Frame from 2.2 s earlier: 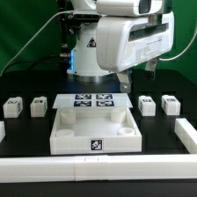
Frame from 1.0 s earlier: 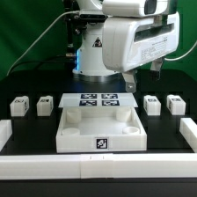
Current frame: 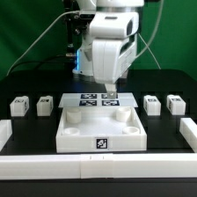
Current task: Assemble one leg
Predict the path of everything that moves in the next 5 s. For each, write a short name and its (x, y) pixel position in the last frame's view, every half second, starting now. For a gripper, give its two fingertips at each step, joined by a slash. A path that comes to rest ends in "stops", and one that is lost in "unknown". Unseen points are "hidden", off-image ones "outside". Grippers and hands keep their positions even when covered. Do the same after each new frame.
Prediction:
white square tabletop: (101, 128) (101, 128) (101, 128) (101, 128) (101, 128) (100, 128) (98, 128) (103, 129) (123, 134) (140, 137) (145, 138)
gripper: (114, 96)/(121, 87) (106, 102)/(113, 91) (107, 105)/(108, 95) (108, 115)/(107, 103) (108, 119)/(107, 106) (107, 116)/(107, 109) (107, 113)/(107, 112) (109, 114)/(109, 112) (130, 119)/(129, 117) (147, 122)/(147, 121) (151, 123)/(150, 121)

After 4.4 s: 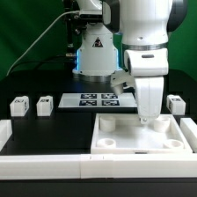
white square tabletop: (139, 137) (144, 137) (148, 138) stops
gripper: (144, 122)/(144, 121) (151, 123)/(150, 121) (151, 125)/(149, 119) (149, 123)/(147, 112) (137, 107)/(141, 98) (133, 105)/(143, 96) (132, 103)/(157, 98) (153, 101)/(181, 98) (161, 103)/(189, 100) (161, 100)/(188, 98) (166, 99)/(193, 98)

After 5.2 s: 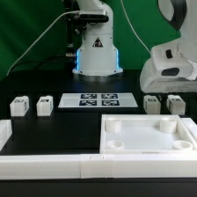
white table leg with tags: (176, 105) (176, 105) (176, 105) (176, 105) (175, 105) (175, 103) (173, 98) (172, 89) (173, 86) (174, 84) (175, 81)
white table leg with tags: (152, 105) (152, 105) (152, 105) (149, 105) (145, 105) stops
gripper: (167, 100)/(194, 98) (165, 97)/(191, 96) (165, 101)/(192, 100) (164, 101)/(190, 100) (163, 104)/(189, 103) (167, 104)/(182, 104) (168, 102)/(180, 102) (165, 82)/(177, 83) (169, 86)/(181, 87) (166, 84)/(179, 83) (169, 78)/(182, 77)

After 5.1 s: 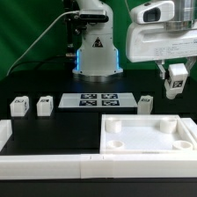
white table leg with tags: (176, 81) (170, 83) (173, 88) (171, 94) (180, 102) (186, 110) (183, 114) (182, 118) (185, 120) (186, 126) (188, 127)
gripper: (168, 78)/(182, 77) (162, 81)/(175, 79) (165, 85)/(179, 82) (158, 89)/(172, 87) (163, 91)/(178, 90) (178, 107)/(195, 104) (178, 109)/(194, 107) (171, 113)/(187, 111) (177, 113)/(192, 111) (176, 120)/(191, 117) (178, 122)/(193, 120)

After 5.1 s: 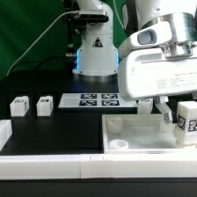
gripper: (176, 123)/(194, 120) (168, 122)/outside (168, 108)/outside (169, 112)/outside (173, 112)/outside (172, 116)/outside (180, 113)/(195, 109) (180, 113)/(195, 109) (180, 111)/outside (182, 110)/outside (185, 108)/outside

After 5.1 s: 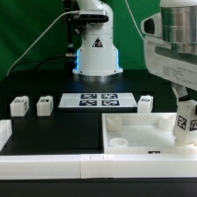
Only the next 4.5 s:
gripper: (188, 108)/outside (185, 105)/outside (175, 107)/outside (169, 111)/outside (173, 114)/outside (178, 113)/(195, 110) (179, 112)/(195, 110) (182, 109)/outside (187, 107)/outside (189, 106)/outside

